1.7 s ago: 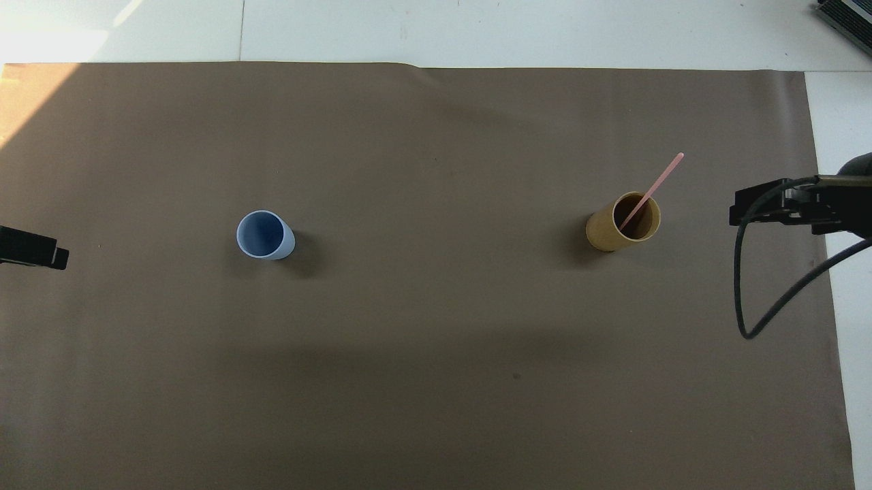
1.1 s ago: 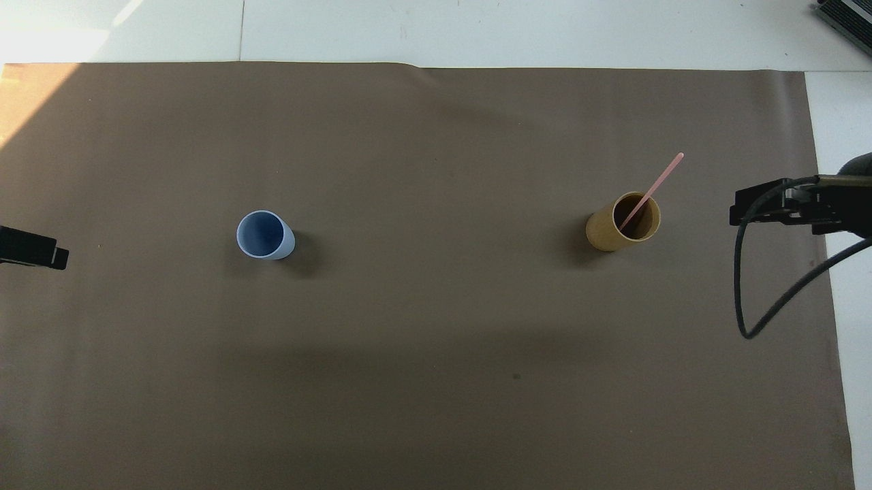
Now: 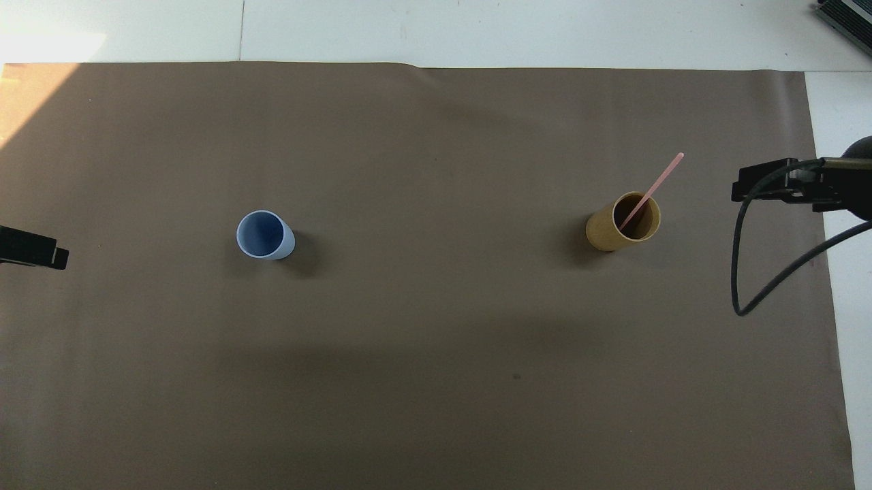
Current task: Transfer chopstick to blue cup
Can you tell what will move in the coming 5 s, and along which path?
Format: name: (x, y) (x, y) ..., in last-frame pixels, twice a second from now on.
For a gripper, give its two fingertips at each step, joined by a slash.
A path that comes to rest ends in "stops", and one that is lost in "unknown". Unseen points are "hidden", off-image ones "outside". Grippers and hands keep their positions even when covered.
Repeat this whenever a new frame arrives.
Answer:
pink chopstick: (646, 199) (646, 199) (646, 199) (646, 199) (646, 199) (645, 199) (649, 196) (671, 193) (691, 193) stops
blue cup: (266, 235) (266, 235) (266, 235) (266, 235) (266, 235) (266, 235) (266, 235) (266, 235) (266, 235) (266, 235) (310, 234)
robot's left gripper: (49, 257)/outside (49, 257)/outside (49, 257)/outside (49, 257)/outside (50, 258)/outside (55, 257)/outside (218, 250)/(157, 250) (253, 234)/(199, 234) (259, 228)/(207, 230) (252, 235)/(228, 236) (281, 231)/(278, 231)
robot's right gripper: (815, 200)/(738, 191) (811, 194)/(735, 185) (794, 177)/(722, 168) (741, 163)/(679, 155) (696, 164)/(642, 158) (671, 165)/(649, 163) (667, 158)/(662, 158) (702, 153)/(697, 152) (718, 150)/(712, 149) stops

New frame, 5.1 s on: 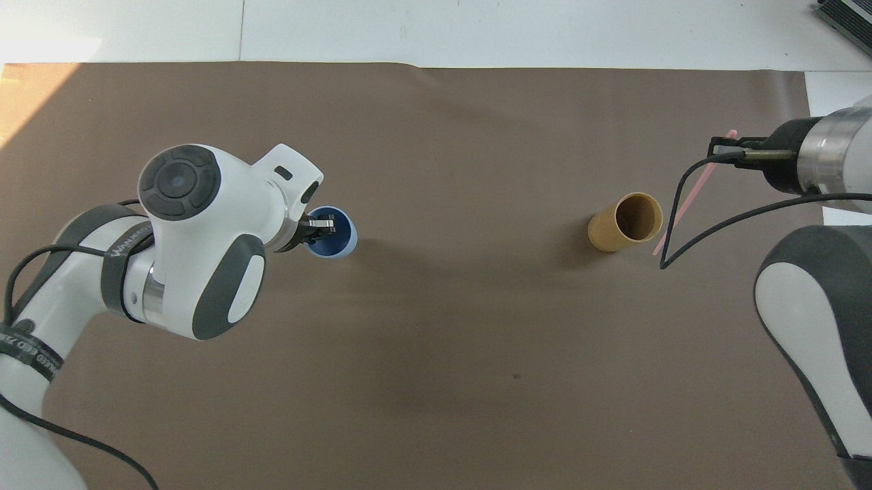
pink chopstick: (695, 193) (696, 193) (705, 192) (702, 192) (677, 192) (554, 198) (469, 201) (442, 204) (434, 208) (424, 213) (422, 214)
blue cup: (328, 233) (357, 236) (402, 244) (414, 245) stops
robot's left gripper: (309, 235)/(307, 235) (373, 243)/(370, 244) (393, 249)/(391, 250) (393, 247)/(389, 248) (406, 241)/(371, 249) (343, 215)/(286, 226) (195, 230)/(127, 229) (98, 255)/(19, 244) (99, 258)/(22, 244) (88, 268)/(9, 255) (72, 272)/outside
robot's right gripper: (720, 150)/(714, 149) (740, 149)/(734, 149) (738, 150)/(731, 149) (726, 149)/(720, 149) (711, 149)/(704, 149) (570, 159)/(565, 159) (479, 162)/(473, 162) (452, 169)/(446, 169) (438, 177)/(432, 177) (445, 181)/(418, 183) (535, 182)/(477, 179)

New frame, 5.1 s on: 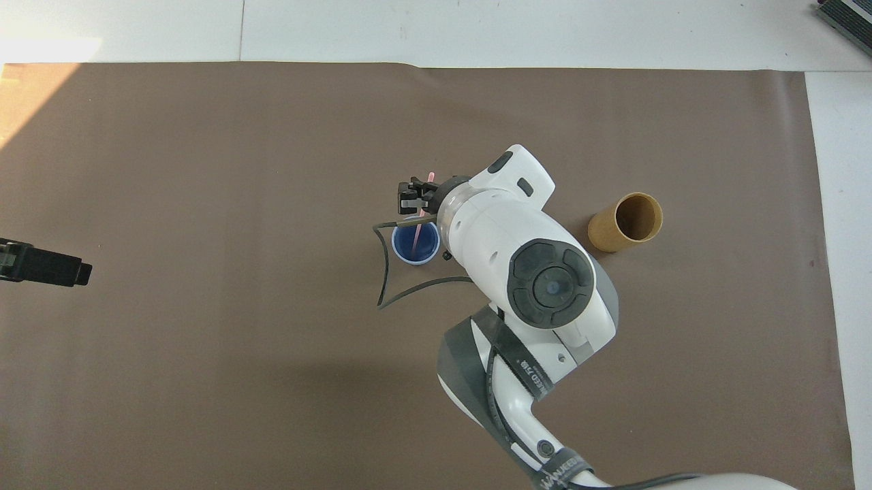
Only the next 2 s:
robot's right gripper: (551, 188)/(493, 183) (682, 211)/(615, 202) (789, 222)/(712, 210) (793, 218)/(718, 208) (797, 216)/(722, 207)

